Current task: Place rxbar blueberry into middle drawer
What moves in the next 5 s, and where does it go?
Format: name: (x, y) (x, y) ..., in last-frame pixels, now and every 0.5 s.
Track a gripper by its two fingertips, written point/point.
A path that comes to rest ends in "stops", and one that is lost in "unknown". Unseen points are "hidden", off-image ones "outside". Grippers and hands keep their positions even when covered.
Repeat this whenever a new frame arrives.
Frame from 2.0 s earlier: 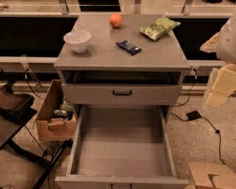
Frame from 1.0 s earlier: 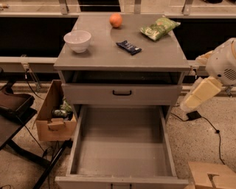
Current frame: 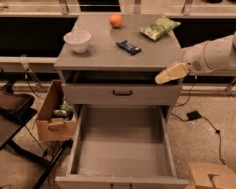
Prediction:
robot gripper with yellow fingers: (157, 80)/(182, 50) (153, 78)/(177, 48) (142, 69)/(166, 44) (132, 61)/(154, 39) (124, 58)/(145, 38) (121, 57)/(141, 39) (121, 55)/(140, 40) (123, 52)/(136, 42) (125, 50)/(133, 43) (127, 48)/(131, 44) (127, 48)/(131, 44)

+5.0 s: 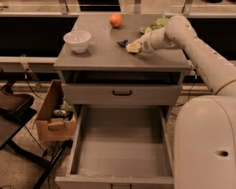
dark blue rxbar blueberry bar: (129, 47) (134, 43) (150, 32) (169, 33) (189, 63) (197, 85) (205, 86) (181, 103) (158, 120) (137, 134) (119, 141)
robot gripper with yellow fingers: (127, 48)/(131, 44) (131, 45)/(136, 40) (148, 34)/(152, 29) (167, 37)/(173, 29) (188, 66)/(198, 56) (195, 89)/(204, 79) (203, 91)/(213, 82) (180, 108)/(188, 99) (156, 124)/(164, 116) (135, 138)/(141, 130) (118, 145)/(124, 138)

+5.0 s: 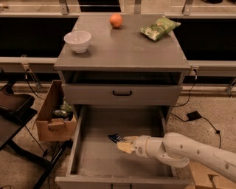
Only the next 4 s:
dark blue rxbar blueberry bar: (119, 141) (113, 144) (111, 145) (111, 148) (112, 155) (113, 163) (113, 165) stops
robot gripper with yellow fingers: (118, 145)/(124, 138) (111, 147)/(117, 140) (110, 148)/(116, 141) (110, 149)/(118, 141) (112, 151)/(125, 137) (114, 153)/(133, 134) (125, 151)/(144, 126) (135, 143)/(153, 118) (144, 135)/(162, 109)

